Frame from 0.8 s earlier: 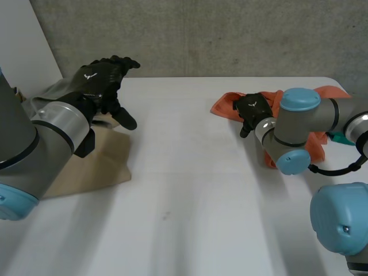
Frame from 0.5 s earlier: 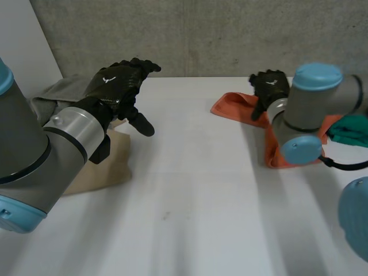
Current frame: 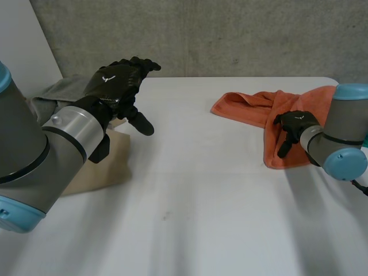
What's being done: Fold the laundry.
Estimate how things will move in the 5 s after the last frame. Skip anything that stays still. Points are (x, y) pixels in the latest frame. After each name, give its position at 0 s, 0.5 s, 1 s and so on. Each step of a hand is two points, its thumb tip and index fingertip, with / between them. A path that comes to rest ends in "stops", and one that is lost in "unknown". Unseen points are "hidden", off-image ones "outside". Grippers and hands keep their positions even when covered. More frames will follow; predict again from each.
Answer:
orange towel: (289, 119) (283, 109) (253, 96) (246, 129) (234, 157) (226, 159) (229, 147) (231, 133) (228, 104) (222, 77) (222, 91)
left black robot hand: (151, 132)/(159, 68) (153, 132)/(161, 68) (187, 153)/(194, 110) (188, 172)/(199, 138) (179, 173)/(190, 149) (180, 158)/(188, 136) (180, 139)/(188, 116) (175, 118)/(185, 97) (169, 101)/(177, 80) (158, 101)/(163, 80) (146, 121)/(151, 101)
right black robot hand: (281, 155)/(275, 122) (292, 84)/(292, 70) (263, 24)/(257, 12) (291, 64)/(286, 53) (279, 97)/(279, 65) (270, 153)/(262, 116) (281, 162)/(268, 136) (289, 121)/(280, 102) (293, 86)/(288, 70) (293, 65)/(290, 48) (294, 50)/(292, 34)

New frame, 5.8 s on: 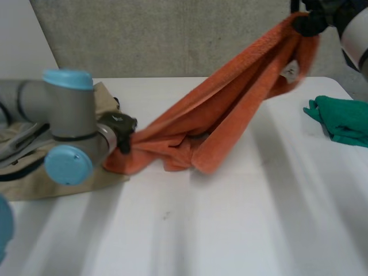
orange towel: (223, 113) (216, 94) (210, 68) (216, 120) (215, 130) (219, 131) (220, 127) (219, 129) (222, 129) (216, 50) (212, 92)
left black robot hand: (127, 152)/(132, 133) (107, 63)/(114, 53) (109, 51)/(114, 44) (120, 137)/(127, 121) (114, 148)/(122, 131) (112, 128)/(121, 111) (112, 103)/(119, 88) (100, 115)/(110, 99) (68, 108)/(86, 92) (73, 16)/(80, 13) (100, 105)/(108, 88)
right black robot hand: (296, 25)/(294, 12) (310, 55)/(305, 47) (307, 52)/(303, 46) (288, 137)/(283, 122) (289, 149)/(283, 125) (298, 157)/(288, 122) (308, 167)/(297, 143) (324, 144)/(319, 130) (367, 122)/(367, 99) outside (333, 103)/(327, 89)

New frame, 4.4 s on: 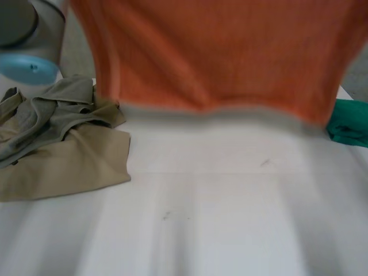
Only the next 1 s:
orange towel: (217, 43) (210, 76) (219, 156)
left black robot hand: (64, 0)/(72, 0) (106, 81)/(110, 64) (78, 204)/(101, 183)
right black robot hand: outside (325, 83)/(321, 68) (366, 182)/(352, 171)

